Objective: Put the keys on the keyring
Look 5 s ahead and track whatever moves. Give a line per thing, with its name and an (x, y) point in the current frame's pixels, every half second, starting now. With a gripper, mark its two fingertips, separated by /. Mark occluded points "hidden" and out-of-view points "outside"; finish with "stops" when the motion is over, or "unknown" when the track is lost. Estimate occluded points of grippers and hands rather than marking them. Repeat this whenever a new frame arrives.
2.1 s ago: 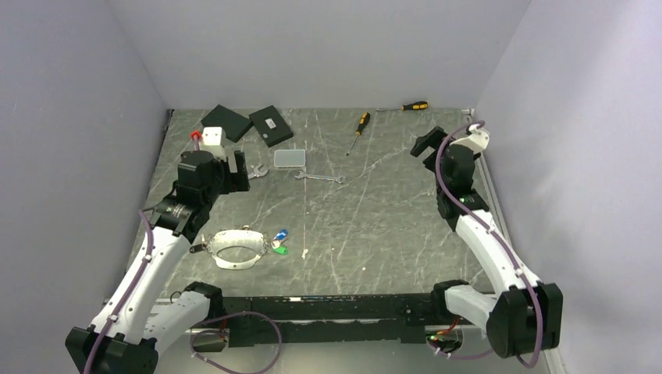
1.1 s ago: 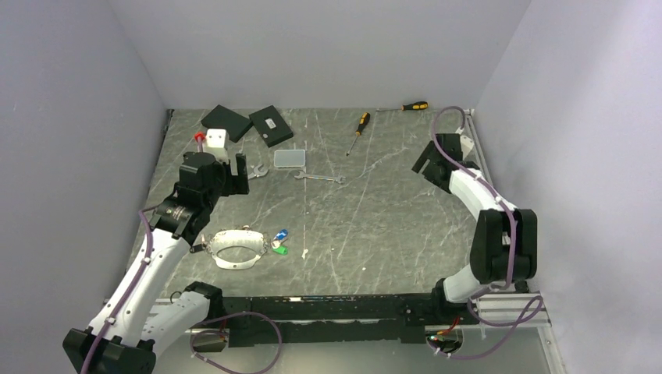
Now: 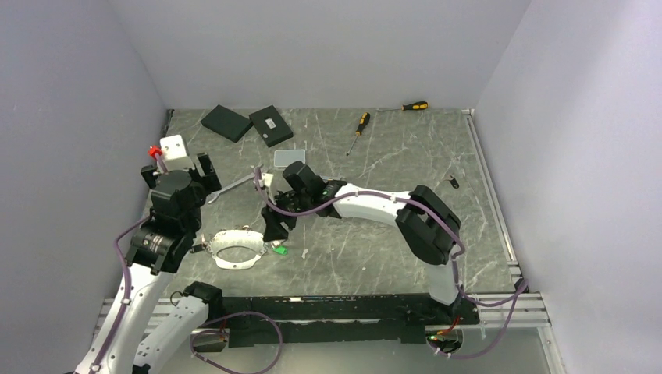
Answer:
large metal keyring plate: (237, 248) (237, 248) (237, 248) (237, 248) (237, 248) (237, 248) (237, 248) (244, 242) (268, 228) (303, 218) (324, 217)
robot's left gripper: (172, 174)/(206, 166) (171, 174)/(205, 166) (172, 174)/(206, 167) (173, 174)/(206, 167) (173, 174)/(207, 167) (174, 174)/(207, 167) (174, 174)/(208, 167) (182, 172)/(215, 168) (226, 166)/(251, 173) (268, 179)/(281, 198) (285, 196)/(290, 214)
robot's right gripper: (264, 240)/(267, 227) (261, 261)/(262, 251) (259, 260)/(260, 250) (262, 259)/(263, 251) (258, 256)/(260, 242) (260, 253)/(261, 246) (266, 252)/(266, 251) (271, 247)/(271, 247) (275, 208)/(275, 208) (302, 198)/(302, 198) (318, 191)/(318, 191)

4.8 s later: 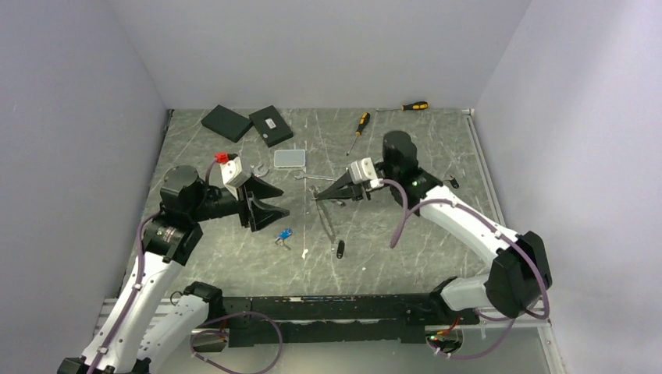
large metal keyring plate: (325, 216) (321, 220) (313, 222) (318, 228) (308, 227) (309, 236) (309, 234) (305, 240) (301, 243) (298, 244) (301, 233)
robot's left gripper: (283, 192)/(289, 211) (288, 197)/(291, 216) (289, 203)/(292, 223) (291, 202)/(293, 218) (289, 201)/(292, 214) (287, 196)/(291, 211) (290, 197)/(293, 209) (293, 204)/(293, 204) (292, 210)/(292, 210) (292, 212)/(292, 212) (289, 202)/(289, 202)
robot's right gripper: (316, 197)/(316, 197) (320, 204)/(320, 204) (314, 208)/(314, 208) (310, 210)/(310, 210) (309, 212)/(309, 212) (308, 214)/(307, 214) (307, 215)/(307, 215) (307, 217)/(307, 217) (320, 233)/(305, 203) (310, 227)/(301, 199) (299, 205)/(305, 180)

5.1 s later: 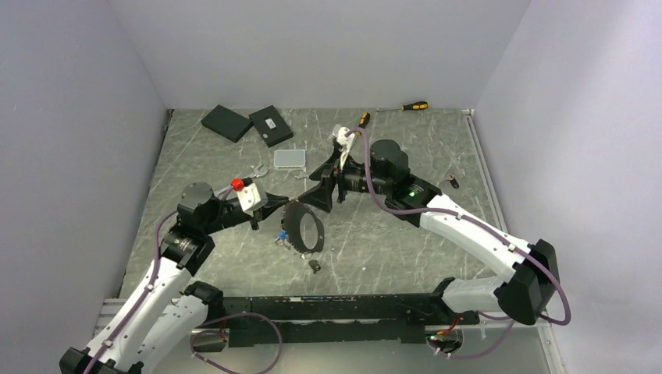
large metal keyring plate: (303, 227) (304, 224) (312, 221) (323, 218) stops
robot's left gripper: (288, 199)/(288, 199) (288, 198)/(288, 198) (280, 187)/(290, 209) (287, 202)/(291, 218) (298, 208)/(298, 219) (300, 216)/(300, 219) (300, 218)/(300, 218) (297, 223)/(297, 223) (294, 208)/(295, 233) (296, 200)/(299, 218) (305, 209)/(307, 225)
robot's right gripper: (298, 197)/(309, 177) (287, 210)/(295, 200) (293, 208)/(293, 206) (311, 206)/(311, 204) (310, 210)/(310, 208) (310, 211)/(310, 209) (310, 211)/(311, 209) (313, 213)/(313, 211) (314, 210)/(315, 209) stops

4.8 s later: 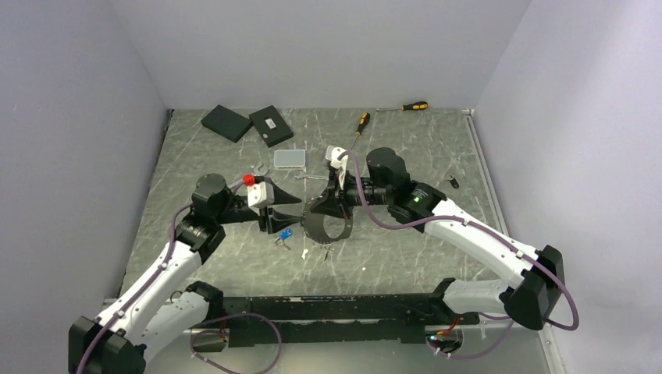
large metal keyring plate: (328, 220) (328, 220) (329, 219) (328, 219) (334, 223) (336, 225) (332, 217) (333, 210) (335, 207) (337, 207) (341, 212)
robot's left gripper: (301, 201)/(303, 218) (305, 210)/(307, 223) (304, 211)/(305, 216) (303, 215)/(304, 215) (301, 215)/(301, 215) (299, 209)/(301, 223) (302, 215)/(303, 225) (304, 207)/(309, 220) (306, 207)/(313, 220) (316, 208)/(320, 216) (320, 218)/(321, 224)
robot's right gripper: (311, 208)/(312, 206) (311, 207)/(311, 206) (311, 208)/(311, 206) (311, 207)/(311, 206) (320, 211)/(321, 209) (320, 213)/(320, 212) (316, 201)/(317, 199) (319, 192)/(320, 191) (323, 188)/(324, 187) (325, 186)/(326, 185) (330, 193)/(331, 192)

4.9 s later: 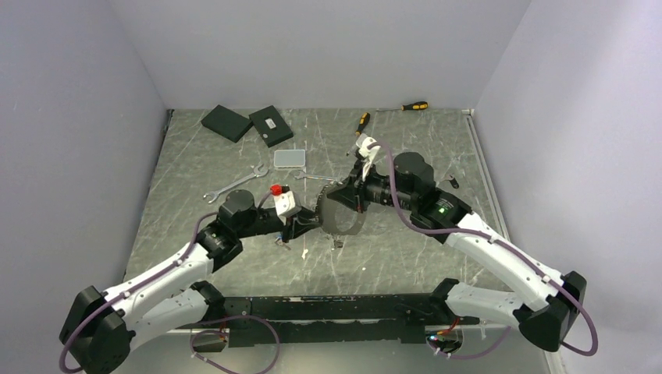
large metal keyring plate: (340, 210) (342, 223) (339, 236) (330, 226) (332, 229) (332, 240) (331, 243) (330, 244) (329, 245) (307, 253) (294, 260)
robot's left gripper: (319, 217)/(321, 223) (314, 234)/(314, 240) (316, 247)/(314, 253) (316, 242)/(315, 248) (316, 243)/(315, 248) (315, 251)/(312, 256) (314, 254)/(312, 259) (314, 255)/(311, 260) (313, 255)/(311, 259) (317, 243)/(308, 260) (313, 227)/(308, 253)
robot's right gripper: (329, 192)/(330, 190) (331, 208)/(331, 206) (328, 210)/(335, 195) (334, 234)/(338, 213) (325, 250)/(323, 233) (316, 254)/(314, 244) (313, 252)/(310, 245) (312, 255)/(309, 246) (309, 253)/(309, 253) stops

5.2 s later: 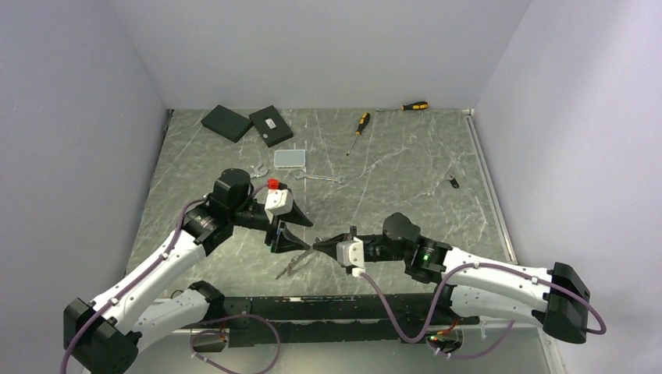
large metal keyring plate: (297, 260) (306, 252) (317, 256) (314, 254) (312, 249) (302, 248) stops
robot's left gripper: (312, 226)/(310, 247) (312, 228)/(311, 239) (312, 234)/(312, 234) (311, 235)/(311, 235) (308, 230)/(308, 230) (306, 237)/(306, 237) (304, 237)/(304, 237) (306, 232)/(306, 232) (304, 233)/(304, 233) (305, 233)/(305, 233) (300, 218)/(302, 236)
robot's right gripper: (313, 246)/(313, 246) (313, 237)/(313, 237) (315, 234)/(315, 234) (314, 238)/(314, 235) (318, 250)/(320, 225) (314, 249)/(316, 224) (312, 250)/(311, 229) (312, 243)/(312, 230) (309, 240)/(309, 230) (308, 232)/(308, 229) (307, 227)/(307, 227)

